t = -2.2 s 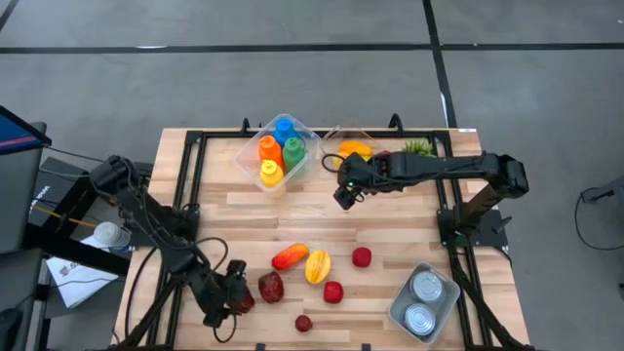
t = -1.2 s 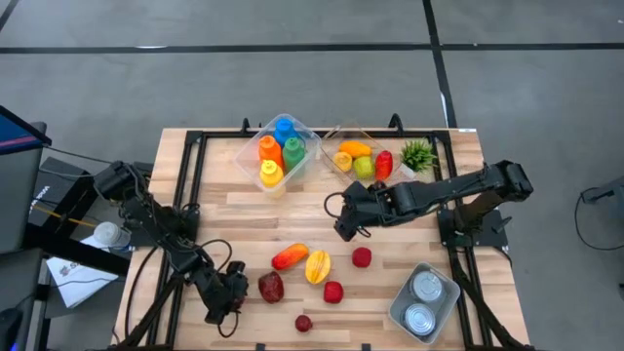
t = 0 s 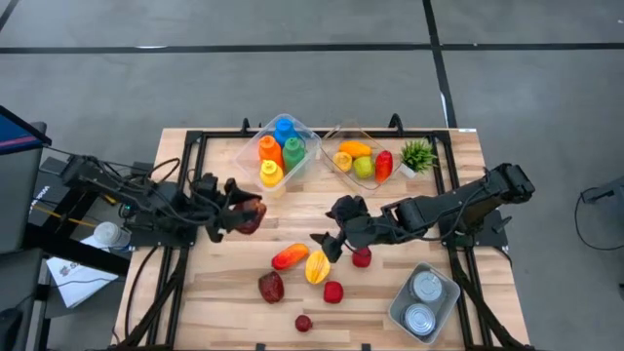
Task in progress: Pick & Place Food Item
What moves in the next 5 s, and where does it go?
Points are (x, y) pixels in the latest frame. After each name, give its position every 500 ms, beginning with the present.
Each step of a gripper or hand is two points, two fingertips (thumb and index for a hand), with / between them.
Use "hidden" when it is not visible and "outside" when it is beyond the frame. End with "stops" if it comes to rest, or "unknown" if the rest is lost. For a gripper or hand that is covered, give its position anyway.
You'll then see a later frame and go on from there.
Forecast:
dark red fruit with brown tip: (249, 215) (281, 202) (304, 174) (313, 174) (317, 174) (317, 174) (317, 173) (317, 173) (318, 166) hidden (370, 177)
human hand: outside outside outside outside outside outside (589, 95)/(591, 101) (594, 99)/(593, 108) (600, 100)/(599, 110) (599, 93)/(597, 100) (614, 99)/(612, 105)
robot's left gripper: (262, 199)/(258, 213) (291, 183)/(288, 197) (314, 154)/(312, 169) (333, 155)/(329, 167) (332, 155)/(327, 168) (331, 154)/(325, 166) (331, 156)/(324, 168) (331, 156)/(325, 167) (320, 145)/(314, 159) (271, 142)/(269, 157) (255, 150)/(253, 164)
robot's right gripper: (311, 234)/(326, 214) (304, 232)/(318, 213) (344, 252)/(358, 234) (351, 230)/(369, 217) (325, 202)/(342, 188) (312, 193)/(324, 174) (307, 186)/(317, 165) (308, 180)/(316, 166) (309, 174)/(316, 161) (345, 159)/(361, 154) (358, 173)/(375, 165)

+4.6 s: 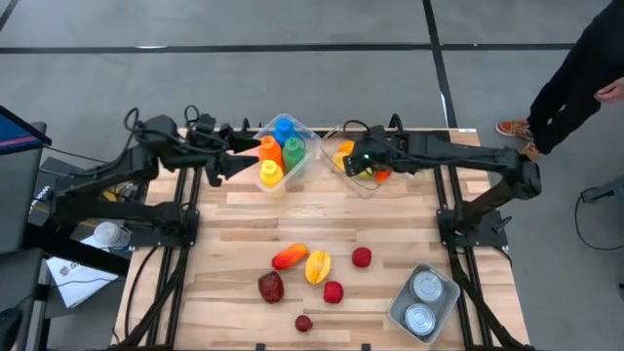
dark red wax apple: (271, 287) (271, 287) (271, 287) (271, 287) (271, 287) (271, 287) (270, 277) (266, 254) (265, 217) (271, 168) (293, 156)
human hand: (599, 92)/(596, 98) (618, 101)/(616, 106) outside outside outside outside outside outside outside outside outside
robot's left gripper: (264, 143)/(261, 158) (256, 153)/(254, 166) (260, 165)/(257, 179) (254, 234)/(247, 254) (276, 278)/(262, 297) (282, 287)/(266, 303) (278, 287)/(264, 302) (278, 275)/(268, 293) (276, 188)/(275, 209) (279, 141)/(276, 155) (308, 134)/(302, 144)
robot's right gripper: (352, 158)/(369, 153) (357, 176)/(375, 167) (359, 178)/(381, 166) (361, 185)/(382, 172) (356, 212)/(375, 195) (356, 220)/(373, 201) (356, 220)/(373, 202) (352, 221)/(369, 203) (333, 225)/(346, 204) (314, 191)/(326, 169) (311, 167)/(323, 149)

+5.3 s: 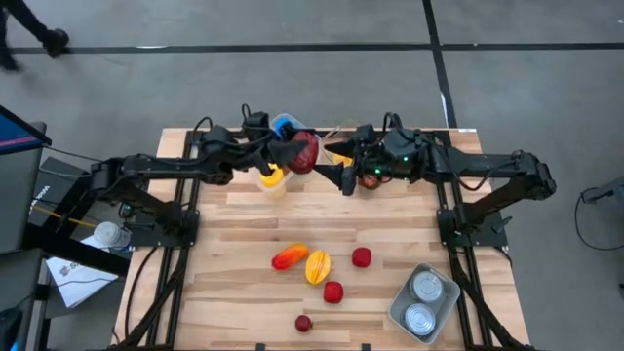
dark red wax apple: (302, 152) (303, 146) (309, 146) (315, 145) (321, 144) (321, 147) (333, 130) (345, 148) (355, 165) (355, 169) (356, 172)
robot's left gripper: (318, 134)/(311, 144) (317, 125)/(310, 135) (315, 119)/(309, 128) (322, 126)/(317, 134) (335, 127)/(330, 136) (336, 132)/(330, 142) (306, 129)/(304, 142) (275, 127)/(275, 142) (276, 132)/(277, 147) (276, 132)/(277, 146) (274, 149)/(278, 163)
robot's right gripper: (312, 166)/(323, 148) (314, 180)/(319, 159) (315, 160)/(319, 140) (313, 155)/(316, 136) (317, 156)/(319, 141) (318, 154)/(320, 142) (328, 138)/(334, 127) (353, 153)/(364, 145) (351, 174)/(361, 165) (350, 178)/(362, 165) (349, 171)/(364, 155)

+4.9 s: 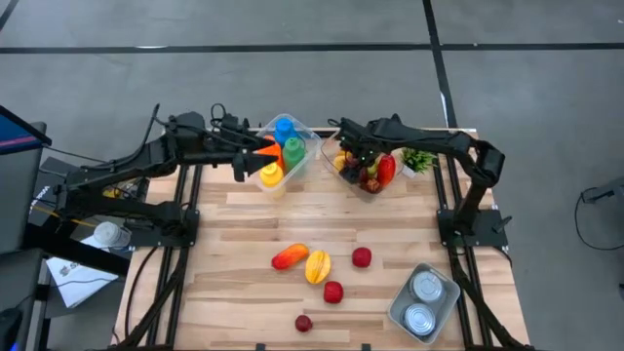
red-orange mango: (290, 256) (290, 256) (290, 256) (290, 256) (290, 256) (290, 256) (288, 246) (284, 219) (270, 177) (277, 166) (285, 167)
robot's left gripper: (276, 142)/(279, 156) (270, 162)/(275, 177) (269, 165)/(274, 180) (269, 201)/(272, 219) (280, 224)/(281, 246) (286, 242)/(291, 262) (283, 250)/(289, 267) (282, 230)/(287, 242) (267, 169)/(268, 180) (289, 169)/(291, 185) (291, 167)/(294, 183)
robot's right gripper: (349, 175)/(364, 159) (355, 166)/(365, 156) (354, 168)/(355, 167) (352, 150)/(352, 149) (358, 150)/(366, 139) (358, 160)/(368, 146) (358, 160)/(368, 146) (348, 168)/(355, 152) (314, 167)/(317, 145) (284, 173)/(283, 149) (284, 170)/(282, 151)

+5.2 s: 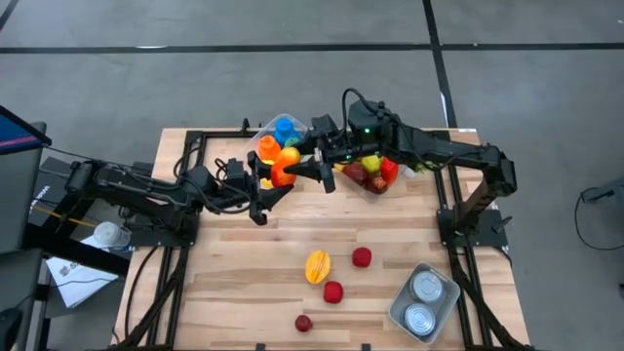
red-orange mango: (285, 168) (285, 168) (295, 145) (335, 124) (354, 128) (359, 149) stops
robot's left gripper: (291, 167)/(294, 184) (292, 167)/(294, 185) (294, 170)/(297, 191) (271, 161)/(276, 181) (261, 159)/(266, 178) (261, 161)/(266, 180) (261, 161)/(266, 179) (254, 166)/(256, 185) (294, 216)/(294, 235) (321, 245)/(323, 266) (317, 256)/(325, 275)
robot's right gripper: (284, 170)/(283, 155) (284, 168)/(283, 155) (294, 145)/(295, 133) (333, 116)/(342, 104) (344, 125)/(353, 115) (349, 150)/(357, 141) (348, 152)/(358, 138) (361, 141)/(373, 123) (388, 168)/(403, 153) (393, 184)/(406, 168) (391, 193)/(404, 175)

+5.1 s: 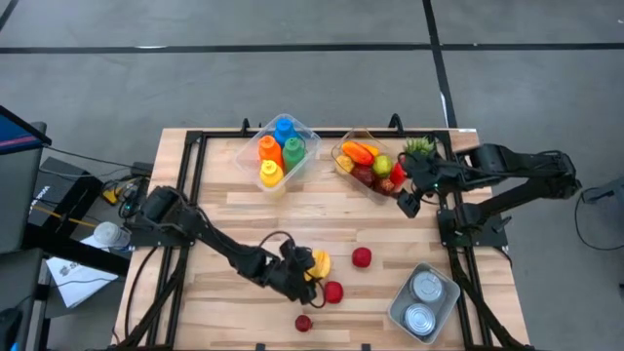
yellow starfruit: (318, 265) (317, 255) (323, 236) (327, 198) (328, 167) (328, 137) (328, 127) (364, 123) (375, 137) (375, 146) hidden
robot's left gripper: (315, 258)/(323, 277) (311, 257)/(315, 264) (315, 242)/(315, 242) (314, 198)/(314, 198) (318, 147)/(319, 148) (317, 140)/(317, 140) (316, 137)/(317, 138) (297, 131)/(302, 147) (286, 126)/(292, 143) stops
robot's right gripper: (391, 195)/(404, 177) (390, 198)/(402, 180) (379, 197)/(389, 176) (359, 176)/(367, 152) (349, 157)/(358, 135) (323, 147)/(333, 130) (327, 136)/(328, 135) (360, 128)/(360, 128) (383, 147)/(383, 147) (390, 159)/(390, 158) (379, 149)/(379, 149)

